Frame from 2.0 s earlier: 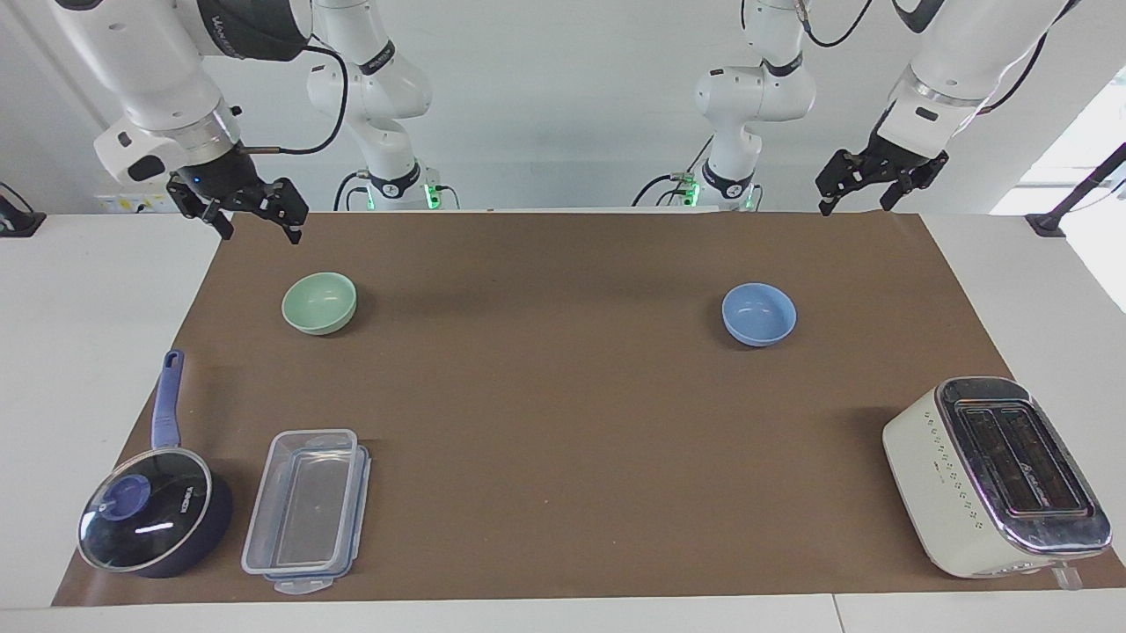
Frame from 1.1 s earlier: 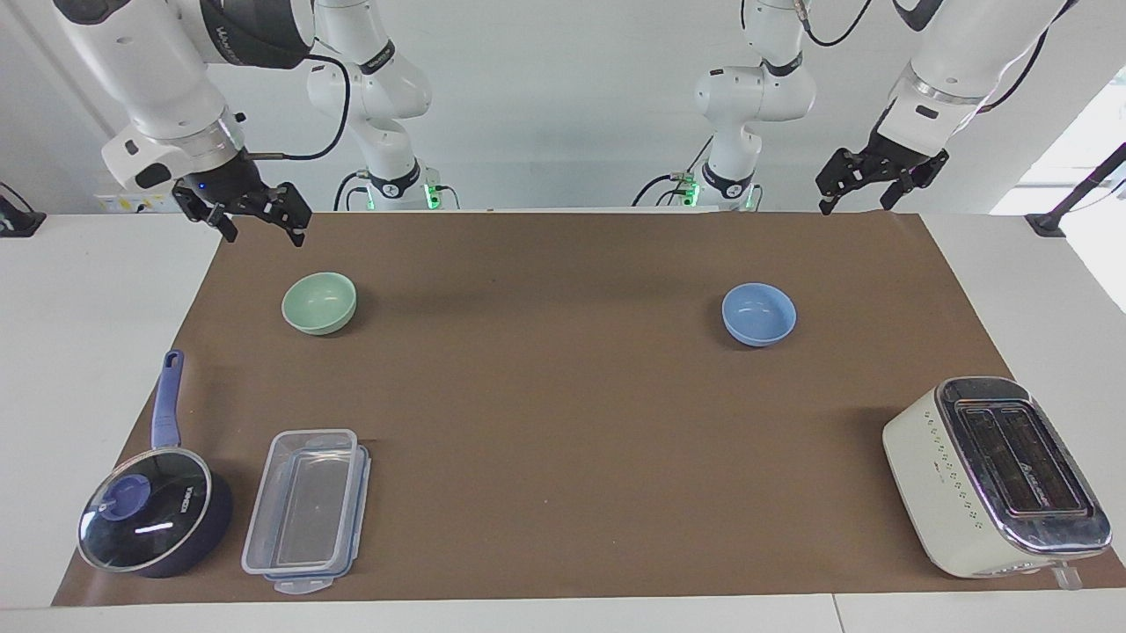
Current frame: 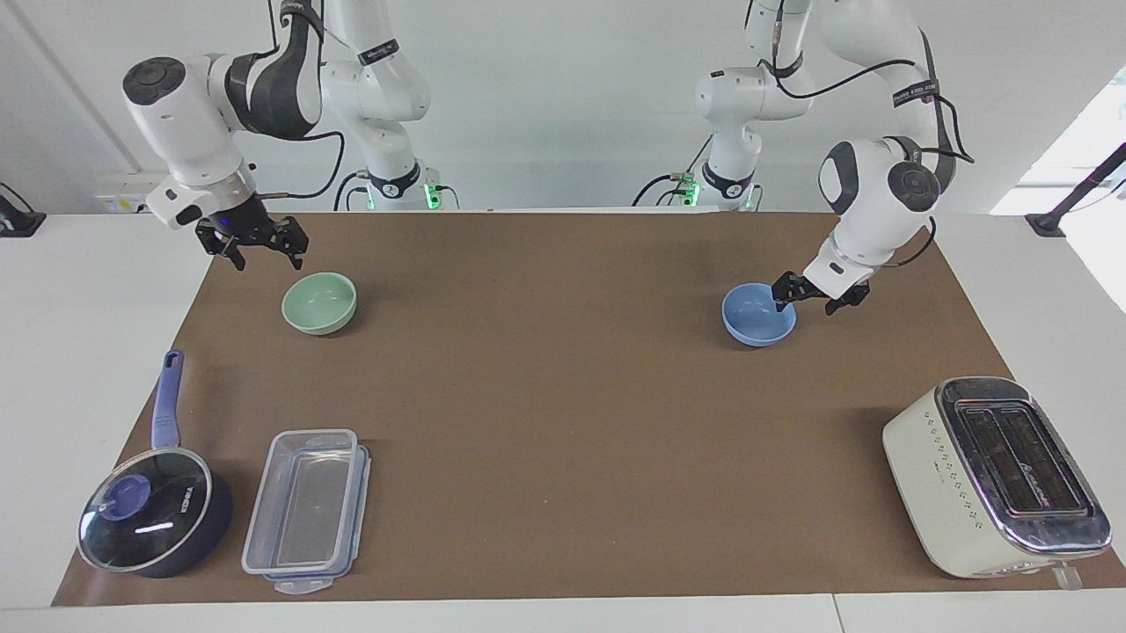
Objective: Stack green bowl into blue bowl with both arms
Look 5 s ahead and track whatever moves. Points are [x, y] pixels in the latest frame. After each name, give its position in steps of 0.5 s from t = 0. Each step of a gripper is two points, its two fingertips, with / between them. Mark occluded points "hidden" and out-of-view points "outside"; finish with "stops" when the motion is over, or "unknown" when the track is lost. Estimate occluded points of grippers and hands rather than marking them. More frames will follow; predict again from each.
green bowl: [318, 304] [318, 304] [318, 304] [320, 304] [315, 303] [335, 297] [382, 287] [403, 285] [465, 283] [551, 290] [556, 298]
blue bowl: [758, 315] [758, 315] [756, 315] [758, 316] [672, 311] [585, 305] [556, 310] stops
robot's left gripper: [781, 308]/[827, 310] [772, 312]/[816, 315] [768, 313]/[798, 317] [788, 319]/[790, 319] [711, 314]/[713, 314] [601, 301]/[603, 301] [586, 312]/[588, 312] [572, 306]/[600, 307] [700, 279]/[748, 280] [809, 257]/[861, 254] [845, 225]/[904, 219]
robot's right gripper: [245, 267]/[298, 267] [257, 290]/[306, 289] [258, 303]/[304, 301] [278, 308]/[299, 307] [283, 304]/[285, 304] [291, 296]/[294, 296] [342, 285]/[344, 285] [363, 284]/[365, 284] [423, 286]/[425, 285] [513, 297]/[515, 297] [519, 306]/[522, 305]

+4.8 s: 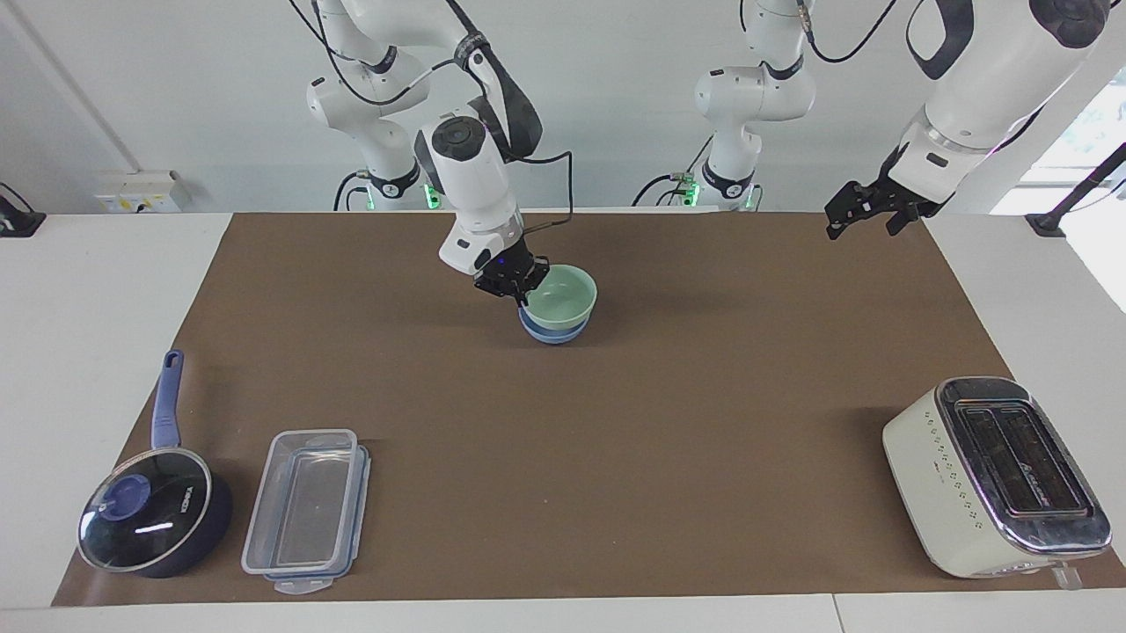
robot's left gripper: [835, 235]/[890, 231] [851, 213]/[911, 209] [852, 231]/[910, 228] [848, 232]/[906, 229] [843, 231]/[901, 228] [844, 223]/[902, 221] stops
robot's right gripper: [522, 304]/[524, 303] [517, 306]/[519, 306] [518, 306]/[520, 306] [521, 306]/[523, 305] [511, 307]/[533, 303] [443, 295]/[492, 291] [323, 289]/[376, 297] [245, 272]/[304, 281] [251, 261]/[314, 269] [253, 257]/[315, 266] [255, 250]/[315, 261]

